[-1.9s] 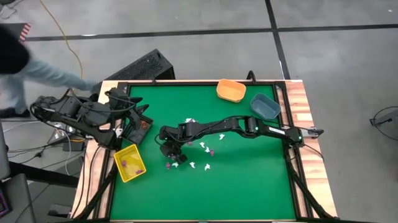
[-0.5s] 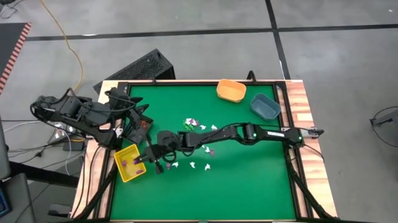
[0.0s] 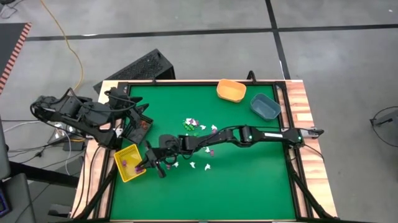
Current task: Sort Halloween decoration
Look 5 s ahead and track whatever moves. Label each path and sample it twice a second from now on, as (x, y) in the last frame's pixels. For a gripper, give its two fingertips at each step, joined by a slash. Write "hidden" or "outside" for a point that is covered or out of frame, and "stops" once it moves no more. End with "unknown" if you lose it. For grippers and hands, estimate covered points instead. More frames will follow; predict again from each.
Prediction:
robot's right gripper: (137, 170)/(136, 169) (138, 172)/(138, 170) (138, 171)/(137, 168) (139, 169)/(137, 164) (150, 143)/(149, 138) (188, 120)/(188, 116) (214, 106)/(214, 102) (219, 124)/(219, 121) (216, 136)/(214, 133) (214, 136)/(212, 132) (215, 133)/(214, 132)

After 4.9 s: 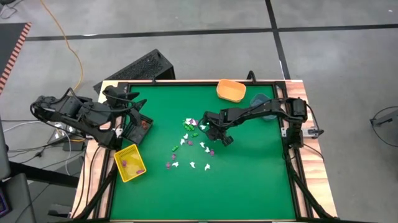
purple decoration: hidden hidden (183, 131) (163, 144) (143, 157) (136, 164) (137, 168) (138, 167) (137, 169) (134, 172) (132, 173)
robot's right gripper: (215, 133)/(214, 132) (210, 130)/(210, 130) (182, 131)/(182, 131) (157, 140)/(157, 139) (138, 156)/(137, 155) (135, 167)/(135, 166) (136, 170)/(136, 170) (137, 169)/(136, 166) (139, 167)/(137, 163) (166, 136)/(165, 132) (190, 119)/(190, 115)

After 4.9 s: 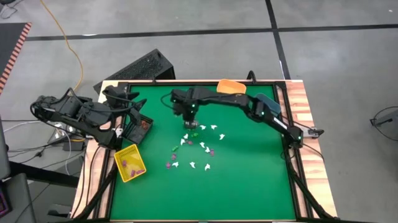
robot's right gripper: (186, 120)/(186, 117) (191, 117)/(191, 113) (194, 125)/(194, 121) (194, 121)/(193, 117) (194, 120)/(192, 116) (193, 119)/(191, 116) (197, 122)/(195, 119) (202, 120)/(200, 117) (199, 110)/(200, 107) (199, 111)/(200, 107) (198, 108)/(200, 104)

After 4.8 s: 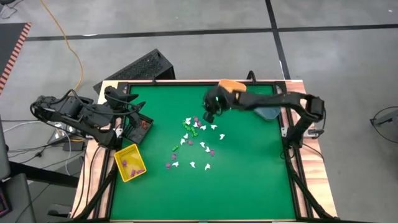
purple decoration: (196, 120) hidden hidden hidden hidden hidden (171, 126) (144, 147) (139, 164) (138, 169) (140, 165)
robot's right gripper: (201, 106)/(203, 103) (197, 114)/(200, 111) (193, 118)/(198, 112) (193, 121)/(198, 115) (197, 119)/(199, 117) (194, 113)/(194, 113) (172, 127)/(172, 126) (142, 149)/(142, 149) (138, 164)/(138, 164) (138, 169)/(137, 167) (140, 165)/(139, 159)

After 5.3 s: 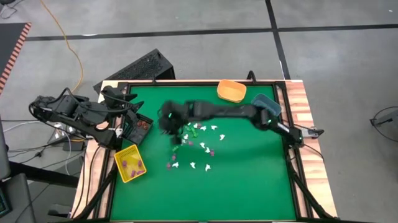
purple decoration: (212, 152) (212, 152) (212, 152) hidden hidden hidden hidden hidden hidden hidden (135, 147)
robot's left gripper: (138, 95)/(144, 102) (138, 95)/(143, 102) (138, 95)/(144, 102) (138, 95)/(144, 102) (139, 97)/(144, 105) (139, 97)/(144, 105) (139, 97)/(144, 105) (139, 96)/(144, 105) (135, 98)/(139, 106) (126, 95)/(129, 103) (126, 96)/(129, 104)
robot's right gripper: (162, 134)/(162, 129) (215, 112)/(216, 108) (217, 137)/(220, 134) (210, 152)/(213, 150) (209, 144)/(213, 143) (210, 149)/(213, 147) (213, 150)/(213, 150) (212, 148)/(212, 148) (187, 142)/(187, 142) (168, 132)/(168, 132) (138, 144)/(138, 144)

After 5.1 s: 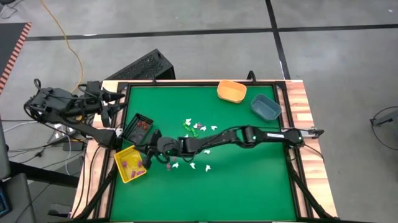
purple decoration: (135, 147) (135, 153) (134, 159) (130, 161) stops
robot's right gripper: (135, 146)/(135, 146) (133, 156)/(133, 156) (133, 159)/(133, 158) (133, 158)/(134, 153) (158, 138)/(160, 133) (215, 120)/(218, 115) (210, 137)/(213, 134) (199, 121)/(202, 119) stops

